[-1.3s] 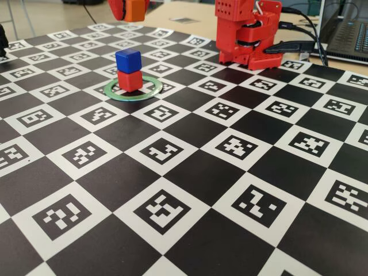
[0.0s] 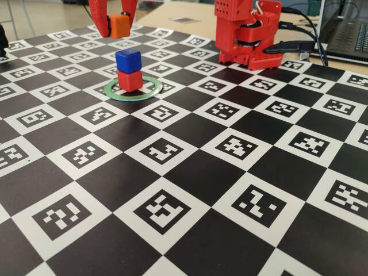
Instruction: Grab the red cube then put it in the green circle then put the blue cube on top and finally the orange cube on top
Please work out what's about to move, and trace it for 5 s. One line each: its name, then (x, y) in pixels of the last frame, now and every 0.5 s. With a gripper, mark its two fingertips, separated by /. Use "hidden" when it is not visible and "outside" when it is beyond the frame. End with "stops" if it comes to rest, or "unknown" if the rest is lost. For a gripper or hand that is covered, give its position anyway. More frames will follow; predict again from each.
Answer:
orange cube: (119, 26) (122, 28) (124, 32) (127, 37) (127, 40) (127, 41) stops
red robot gripper: (106, 37)/(127, 32) (108, 40)/(130, 35) (111, 44)/(133, 39) (114, 49)/(135, 44) (115, 52)/(136, 46) (113, 54)/(137, 48) (103, 53)/(139, 44) (91, 34)/(139, 29) outside outside (173, 24)/(175, 23)

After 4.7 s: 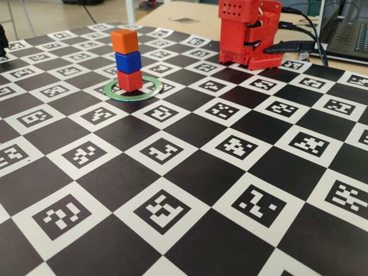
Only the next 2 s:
red robot gripper: outside (185, 43)/(189, 42) (198, 73)/(204, 71) (201, 77)/(207, 75) (203, 79)/(210, 78)

